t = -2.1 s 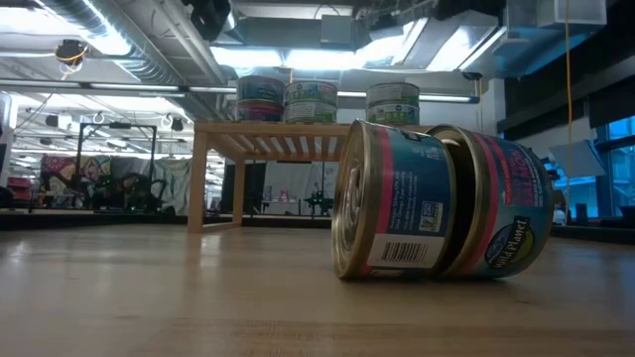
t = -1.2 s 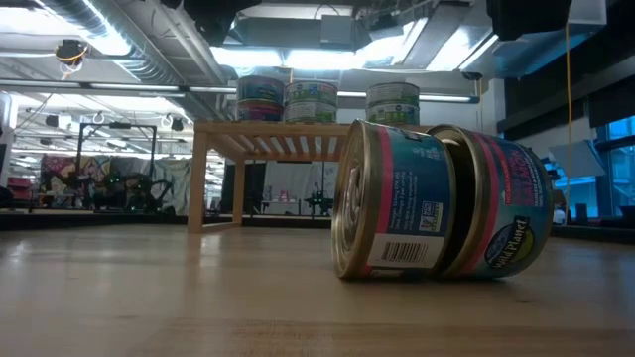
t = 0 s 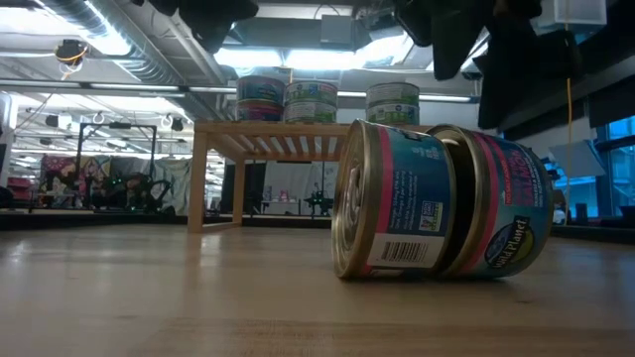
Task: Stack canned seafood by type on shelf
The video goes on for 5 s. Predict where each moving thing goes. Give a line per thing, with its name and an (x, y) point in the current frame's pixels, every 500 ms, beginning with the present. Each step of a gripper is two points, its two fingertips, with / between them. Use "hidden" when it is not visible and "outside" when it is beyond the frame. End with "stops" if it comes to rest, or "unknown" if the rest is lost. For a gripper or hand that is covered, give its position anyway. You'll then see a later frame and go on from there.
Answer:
blue and pink salmon can: (483, 201) (483, 201) (483, 201) (483, 201) (483, 201) (486, 201) (482, 201) (478, 202) (467, 177) (453, 134) (443, 100)
blue and pink salmon can: (394, 199) (394, 199) (394, 199) (394, 199) (394, 199) (392, 199) (390, 199) (381, 199) (367, 199) (352, 199) (337, 198)
robot's right gripper: (446, 78)/(489, 127) (443, 104)/(488, 149) (439, 106)/(489, 149) (442, 115)/(499, 153) (436, 113)/(497, 151) (433, 137)/(497, 174) (437, 141)/(501, 176) (434, 144)/(491, 175) (436, 148)/(484, 174) (444, 129)/(480, 147) (415, 38)/(445, 65)

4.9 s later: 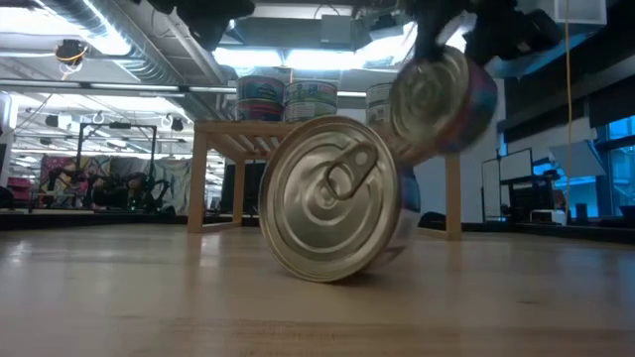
blue and pink salmon can: (443, 100) hidden hidden (268, 25) (265, 43) (266, 53) (268, 59) (269, 60) stops
blue and pink salmon can: (339, 198) (328, 198) (321, 198) (317, 198) stops
robot's left gripper: (254, 9)/outside outside outside outside outside (256, 30)/(262, 29) (261, 39)/(267, 38) (261, 39)/(267, 39) (261, 39)/(267, 39) (257, 56)/(262, 58) (259, 50)/(264, 51)
robot's right gripper: (425, 59)/(456, 84) outside outside outside/(292, 26) (282, 24)/(286, 49) (282, 33)/(286, 57) (284, 44)/(290, 67) (284, 44)/(290, 67) (284, 41)/(292, 74) (282, 37)/(290, 71) (281, 35)/(289, 69)

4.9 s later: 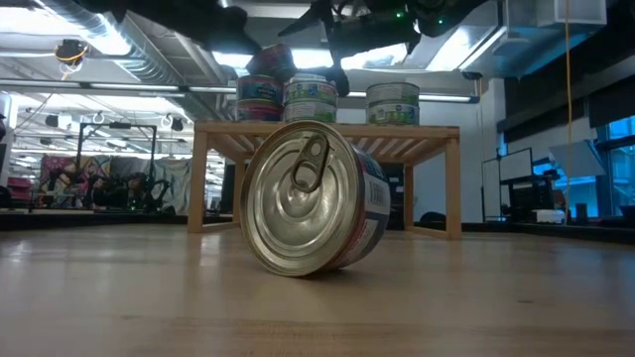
robot's left gripper: (259, 52)/(264, 53) (251, 34)/(256, 34) (249, 32)/(254, 32) (258, 23)/(262, 20) (274, 4)/(279, 1) (287, 25)/(290, 20) (303, 52)/(305, 45) (297, 61)/(298, 54) (296, 62)/(296, 56) (293, 58)/(293, 52) (287, 47)/(288, 40)

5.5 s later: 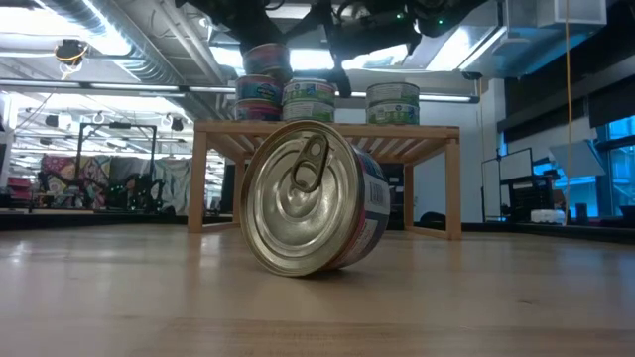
robot's left gripper: (286, 49)/(286, 42) (290, 43)/(291, 36) (300, 50)/(301, 45) (301, 53)/(302, 48) (295, 61)/(295, 57) (290, 65)/(291, 60) (266, 22)/(267, 16) outside outside outside outside
robot's right gripper: (282, 40)/(290, 74) (283, 48)/(293, 81) (283, 47)/(293, 80) (282, 45)/(291, 78) (282, 45)/(292, 78) (282, 44)/(292, 78) (298, 3)/(304, 40) outside outside outside/(363, 2) (334, 58)/(369, 113)

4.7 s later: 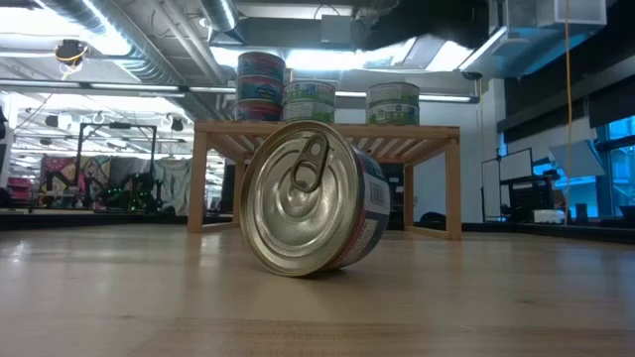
blue and pink salmon can: (316, 198) (316, 198) (316, 198) (315, 198) (311, 190) (299, 155) hidden hidden (262, 18) (258, 24) (259, 29)
robot's left gripper: outside outside outside outside outside outside outside outside outside outside (285, 17)/(288, 15)
robot's right gripper: outside/(364, 52) (334, 71)/(369, 123) (311, 80)/(352, 133) (304, 114)/(347, 154) (307, 181)/(345, 202) (280, 76)/(307, 114) outside outside (267, 3)/(274, 28) (262, 10)/(268, 34) (266, 27)/(273, 50)

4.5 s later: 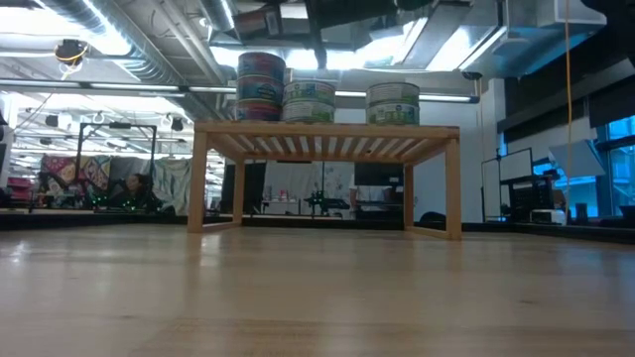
blue and pink salmon can: (258, 24) (259, 29) (259, 34) (260, 38) stops
robot's left gripper: outside (285, 17)/(288, 15) (285, 28)/(288, 26) (281, 29)/(284, 27) (281, 29)/(283, 28) (281, 29)/(283, 28) (279, 34)/(281, 33) (280, 32)/(282, 31) (279, 34)/(281, 33) (273, 23)/(275, 22) (204, 3)/outside
robot's right gripper: (262, 10)/(268, 34) (266, 27)/(273, 50) (265, 27)/(273, 50) (265, 25)/(272, 48) (265, 27)/(273, 50) (265, 27)/(273, 50) (264, 24)/(276, 57) (267, 29)/(281, 61) (268, 31)/(282, 62) (275, 35)/(290, 63) (307, 2)/(321, 29)

